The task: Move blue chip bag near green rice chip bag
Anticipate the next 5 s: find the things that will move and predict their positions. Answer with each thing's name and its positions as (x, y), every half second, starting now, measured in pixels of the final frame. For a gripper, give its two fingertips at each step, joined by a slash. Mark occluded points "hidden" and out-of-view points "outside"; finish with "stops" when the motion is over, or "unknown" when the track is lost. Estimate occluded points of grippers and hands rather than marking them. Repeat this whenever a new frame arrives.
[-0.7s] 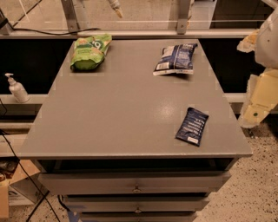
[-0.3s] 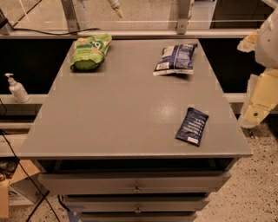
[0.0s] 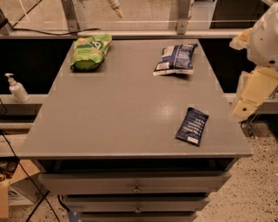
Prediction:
robot gripper with yellow fingers: (236, 119)/(232, 114) (222, 105)/(218, 101) (213, 99)/(210, 94) (202, 93)/(200, 89) (189, 83)/(187, 79) (180, 74)/(179, 70) (177, 67)/(176, 63) (174, 72)/(174, 65) (170, 76)/(171, 67) (173, 76)/(173, 67) (177, 73)/(175, 68)

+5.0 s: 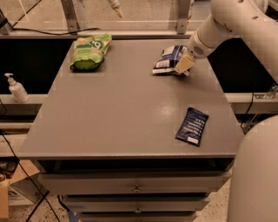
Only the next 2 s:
blue chip bag: (174, 61) (172, 52) (157, 41) (133, 33) (108, 32)
robot gripper with yellow fingers: (177, 73)/(175, 68) (175, 60)/(174, 56) (163, 47)/(161, 44) (142, 39)/(141, 35) (119, 38)/(118, 33)

